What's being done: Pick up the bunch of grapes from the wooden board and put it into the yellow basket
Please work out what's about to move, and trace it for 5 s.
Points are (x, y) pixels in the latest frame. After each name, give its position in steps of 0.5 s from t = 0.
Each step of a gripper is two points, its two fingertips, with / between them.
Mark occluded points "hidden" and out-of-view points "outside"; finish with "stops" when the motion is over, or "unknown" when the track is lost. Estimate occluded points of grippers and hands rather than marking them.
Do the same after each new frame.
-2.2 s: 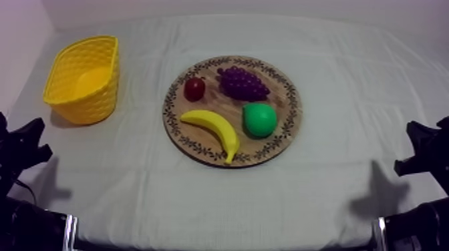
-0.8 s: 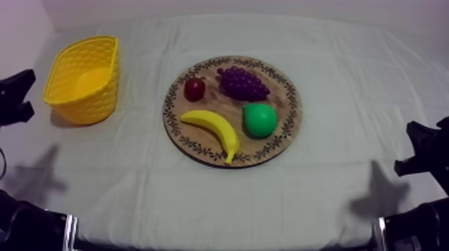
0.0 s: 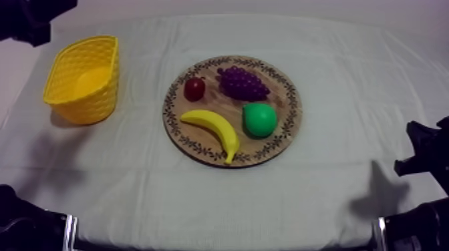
robot's left gripper: (73, 4)/(73, 4) outside outside outside (213, 1)/(213, 1) (217, 2)/(217, 2) (199, 6)/(215, 32) (192, 13)/(214, 56) (208, 36)/(226, 78) (218, 56)/(234, 95) (226, 63)/(240, 100)

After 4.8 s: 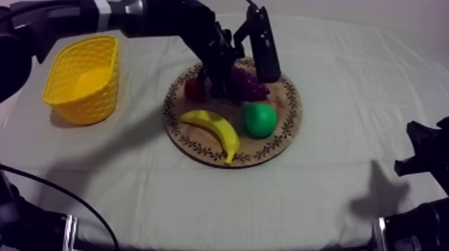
purple bunch of grapes: (243, 83) (243, 85) (246, 87) (248, 88) (247, 86) (244, 83) (239, 74) (239, 56) (196, 22) (112, 1) (67, 4)
robot's left gripper: (222, 60)/(237, 98) (228, 66)/(242, 102) (233, 71)/(247, 105) (233, 74)/(247, 106) (234, 76)/(246, 105) (232, 77)/(244, 102) (223, 70)/(239, 96) (223, 56)/(249, 82) (197, 10)/(237, 26) outside outside

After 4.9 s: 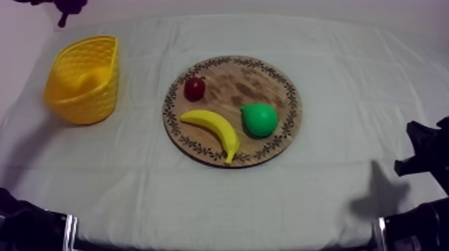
purple bunch of grapes: (72, 4) (46, 7) (58, 29) (69, 50) (80, 66) (89, 74) (99, 82) stops
robot's left gripper: outside (40, 6)/outside (54, 39)/(82, 35) (63, 65)/(90, 62) (70, 71)/(97, 68) (64, 69)/(101, 66) (63, 68)/(97, 66) (56, 77)/(73, 74) (45, 86)/(46, 86) (40, 111)/(40, 111) (39, 119)/(39, 119)

